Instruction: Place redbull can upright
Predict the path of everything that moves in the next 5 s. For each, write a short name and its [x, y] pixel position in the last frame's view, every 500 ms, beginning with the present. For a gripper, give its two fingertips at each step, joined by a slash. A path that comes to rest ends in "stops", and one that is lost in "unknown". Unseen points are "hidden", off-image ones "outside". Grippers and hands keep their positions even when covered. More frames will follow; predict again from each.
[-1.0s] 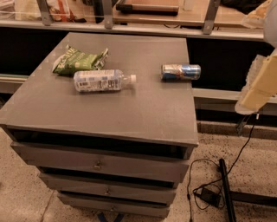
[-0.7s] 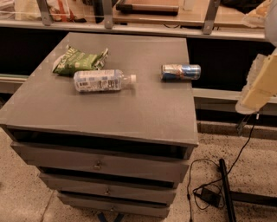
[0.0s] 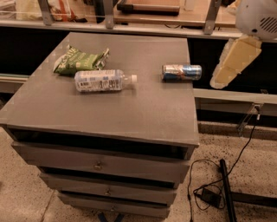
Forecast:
blue and silver Red Bull can: [181, 72] [181, 72] [181, 72] [181, 72] [181, 72] [181, 72] [181, 72] [181, 72] [181, 72] [182, 68] [179, 58]
robot gripper with yellow fingers: [216, 85]/[228, 9] [211, 82]/[220, 15] [205, 78]/[213, 21] [200, 75]/[205, 27] [192, 77]/[195, 34] [185, 81]/[184, 41] [181, 83]/[179, 44] [177, 82]/[176, 49] [173, 78]/[172, 61] [173, 75]/[173, 58] [170, 64]/[170, 48]

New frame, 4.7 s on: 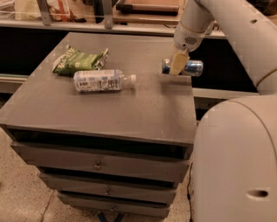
blue and silver Red Bull can: [183, 67] [177, 54] [171, 41] [166, 32] [160, 34] [152, 39] [143, 44] [140, 45] [140, 46] [142, 48] [143, 49]
robot gripper with yellow fingers: [174, 73]/[173, 57] [168, 59]/[169, 43] [162, 45]/[164, 28] [157, 35]/[161, 19] [152, 36]/[156, 22] [145, 39]/[150, 26] [136, 43]/[142, 32] [133, 44]/[139, 33] [133, 44]/[140, 34] [135, 46]/[141, 36] [137, 47]/[143, 38]

